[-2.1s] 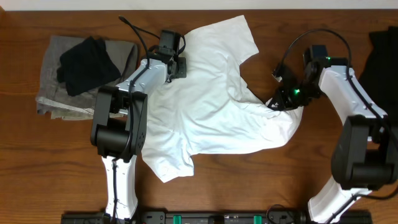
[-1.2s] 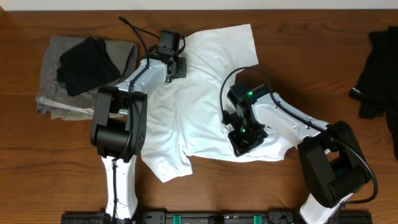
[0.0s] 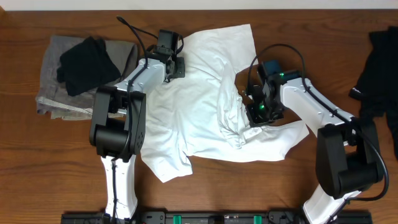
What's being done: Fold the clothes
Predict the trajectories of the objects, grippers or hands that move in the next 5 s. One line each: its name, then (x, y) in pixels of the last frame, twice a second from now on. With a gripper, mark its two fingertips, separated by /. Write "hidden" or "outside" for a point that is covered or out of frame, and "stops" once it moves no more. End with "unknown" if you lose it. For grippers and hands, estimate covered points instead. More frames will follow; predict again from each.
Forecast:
white t-shirt: (206, 106) (209, 107) (215, 104) (220, 102) (225, 100) (225, 100) (225, 100) (230, 94) (234, 91) stops
robot's left gripper: (173, 68)/(173, 68) (173, 68)/(173, 68) (172, 68)/(173, 68) (173, 68)/(173, 68) (172, 68)/(173, 68) (172, 69)/(173, 69) (172, 70)/(173, 70) (171, 70)/(172, 70) (171, 65)/(172, 65) (164, 47)/(165, 48) (168, 60)/(169, 60)
robot's right gripper: (251, 125)/(252, 125) (284, 96)/(284, 96) (314, 74)/(314, 74) (332, 83)/(332, 83) (353, 88)/(360, 91) (328, 69)/(328, 69) (290, 83)/(290, 83) (298, 62)/(298, 62) (304, 51)/(320, 52) (340, 68)/(340, 68) (333, 111)/(333, 111)

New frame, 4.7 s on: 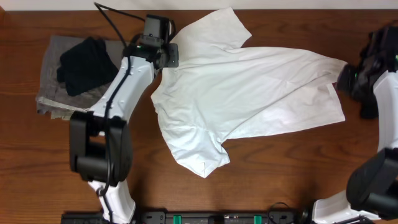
white t-shirt: (236, 91) (236, 91) (239, 92) (253, 99) (257, 102) stops
robot's left gripper: (165, 54)/(166, 54) (168, 60)/(169, 60) (168, 60)/(169, 60) (168, 61)/(169, 61) (167, 63)/(167, 63) (179, 88)/(180, 88) (184, 102)/(184, 102) (185, 116)/(185, 116) (180, 119)/(181, 118) (160, 119)/(161, 119) (167, 110)/(167, 110)
robot's right gripper: (345, 91)/(345, 91) (332, 111)/(332, 111) (331, 117)/(331, 117) (360, 151)/(360, 151) (367, 128)/(370, 132) (353, 80)/(357, 82) (334, 76)/(361, 93) stops

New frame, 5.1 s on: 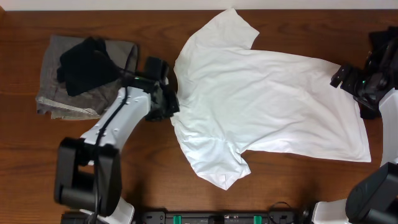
white t-shirt: (257, 102) (257, 102) (251, 102) (245, 102) stops
robot's left gripper: (172, 112)/(172, 112) (181, 119)/(181, 119) (166, 116)/(166, 116) (158, 101)/(160, 100) (157, 121)/(160, 120) (170, 161)/(177, 162) (184, 162)/(192, 166) (187, 161)/(195, 166) (186, 167)/(194, 172) (188, 174)/(195, 177) (197, 173)/(203, 176)

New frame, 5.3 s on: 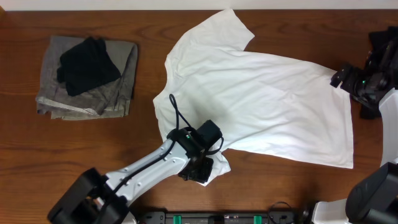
white t-shirt: (245, 102) (245, 102) (245, 102) (245, 102) (245, 102) (245, 102) (245, 102) (244, 104) (239, 110) stops
robot's left gripper: (195, 175)/(204, 178) (194, 180)/(203, 182) (198, 175)/(209, 178) (201, 174)/(208, 176) (203, 175)/(204, 176) (198, 178)/(198, 178) (191, 179)/(192, 179) (175, 187)/(176, 187) (168, 199)/(171, 200) (192, 177)/(193, 177) (194, 181)/(195, 181)

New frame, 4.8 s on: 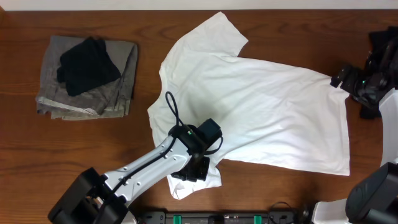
robot's left gripper: (193, 178)/(194, 178) (194, 185)/(194, 186) (184, 184)/(193, 189) (177, 189)/(186, 194) (178, 190)/(184, 194) (180, 192)/(181, 192) (179, 199)/(180, 200) (178, 206)/(182, 208) (205, 148)/(210, 150) (182, 100)/(187, 100) (183, 97)/(190, 98)
robot's right gripper: (333, 77)/(361, 94) (333, 77)/(361, 94) (333, 77)/(361, 94) (333, 77)/(361, 94) (333, 77)/(361, 94) (333, 77)/(361, 94) (333, 77)/(361, 93) (333, 77)/(361, 94) (333, 77)/(361, 94) (335, 71)/(363, 87) (334, 62)/(358, 72)

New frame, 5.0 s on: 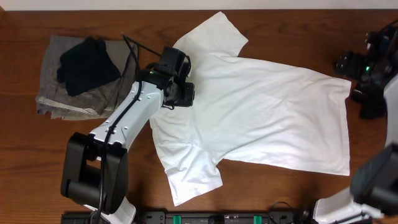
robot's left gripper: (183, 97)/(190, 98) (181, 104)/(189, 105) (180, 105)/(188, 106) (180, 106)/(188, 107) (179, 106)/(188, 107) (179, 106)/(187, 107) (180, 103)/(189, 104) (177, 105)/(186, 106) (176, 106)/(184, 107) stops
robot's right gripper: (334, 62)/(358, 72) (346, 64)/(362, 78) (338, 71)/(345, 83) (336, 70)/(339, 74) (339, 75)/(339, 75) (325, 84)/(325, 84) (292, 109)/(293, 109) (281, 108)/(292, 107) (315, 96)/(329, 101) (311, 109)/(321, 112) (310, 109)/(320, 113)

